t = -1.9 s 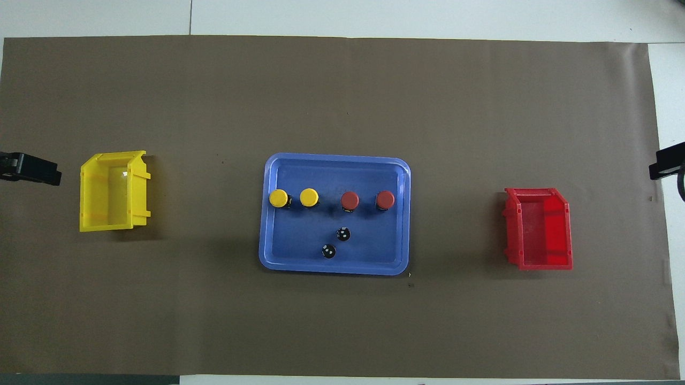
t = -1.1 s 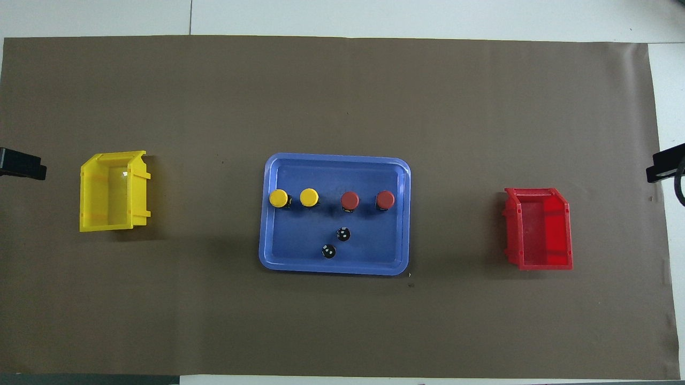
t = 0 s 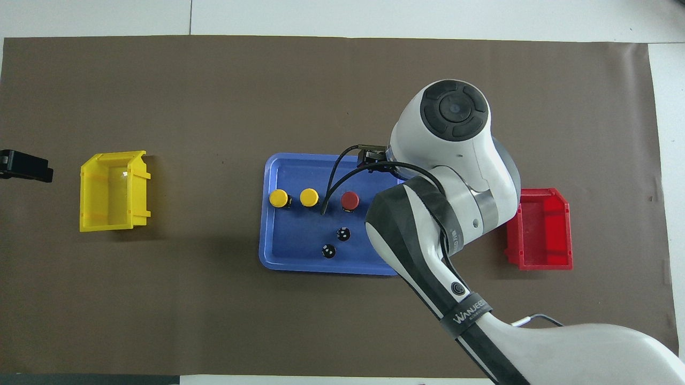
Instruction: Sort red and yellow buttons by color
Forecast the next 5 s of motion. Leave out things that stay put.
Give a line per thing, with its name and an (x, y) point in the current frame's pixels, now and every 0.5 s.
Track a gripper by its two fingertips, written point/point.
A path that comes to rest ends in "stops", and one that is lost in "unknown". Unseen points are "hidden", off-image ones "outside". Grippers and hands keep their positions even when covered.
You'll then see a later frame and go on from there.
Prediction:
yellow push button: (279, 198) (279, 198) (279, 198) (279, 198) (279, 198) (279, 198) (279, 198) hidden (280, 197) (268, 197) (173, 191)
red push button: hidden hidden hidden hidden (430, 188) (550, 231) (552, 246) (543, 250) (540, 248) stops
robot's left gripper: (45, 175)/outside (141, 191)/(90, 197) (225, 204)/(185, 215) (271, 200)/(235, 212) (280, 193)/(246, 205) (288, 192)/(256, 203) (288, 192)/(259, 202) (293, 196)/(266, 205) (287, 190)/(271, 196) (278, 192)/(261, 198) (169, 179)/(150, 183)
robot's right gripper: (417, 174)/(374, 168) (409, 194)/(374, 190) (402, 200)/(374, 197) (396, 200)/(377, 198) (422, 185)/(403, 185) (571, 220)/(551, 223) (573, 245)/(555, 247) (557, 247)/(540, 249) (551, 247)/(534, 249) (551, 247)/(534, 249) (562, 235)/(537, 239)

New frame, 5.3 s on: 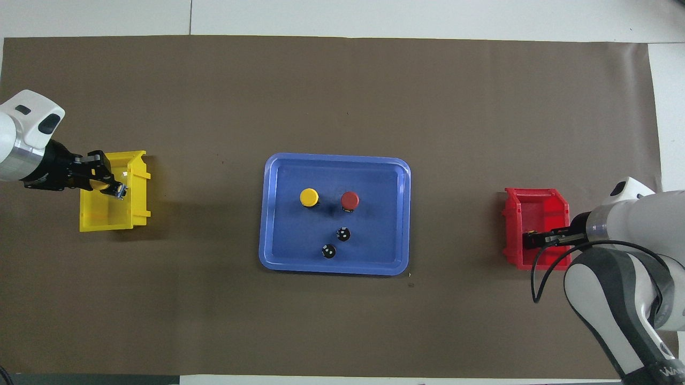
yellow push button: (108, 187) (92, 193) (105, 199) (110, 204) (110, 204) (109, 204) (109, 204) (109, 204) (109, 204) (109, 204) hidden
red push button: (349, 201) (349, 201) (349, 201) (349, 201) hidden hidden (513, 183) (547, 211) (539, 220) stops
robot's left gripper: (110, 178)/(91, 184) (85, 185)/(67, 192) (108, 192)/(92, 198) (114, 198)/(97, 204) (118, 195)/(96, 202) (104, 184)/(73, 194) (73, 182)/(24, 194) (76, 184)/(21, 185) (86, 180)/(31, 180) (218, 177)/(170, 184) (304, 184)/(264, 197)
robot's right gripper: (563, 234)/(536, 238) (546, 199)/(514, 204) (391, 175)/(359, 175) (370, 185)/(341, 185) (363, 196)/(336, 196) (367, 190)/(351, 190) (531, 178)/(512, 180) (565, 206)/(547, 208) (549, 215)/(533, 217) (548, 216)/(528, 218) (560, 206)/(531, 211)

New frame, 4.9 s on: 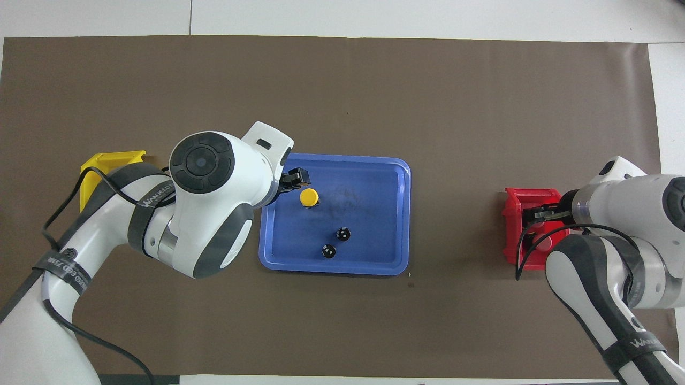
yellow push button: (309, 198) (309, 198) hidden hidden (205, 160) (169, 159) (103, 155) (103, 161) (109, 169) stops
robot's left gripper: (295, 183)/(255, 195) (317, 189)/(278, 202) (327, 195)/(292, 207) (317, 195)/(301, 201) (285, 176)/(267, 182) (141, 144)/(122, 148) (90, 152)/(72, 153) (103, 163)/(85, 163) (113, 170)/(95, 171) (110, 168)/(80, 169) (78, 159)/(30, 159)
robot's right gripper: (558, 208)/(529, 212) (587, 194)/(549, 200) (673, 189)/(613, 195) outside/(638, 173) outside/(636, 167) stops

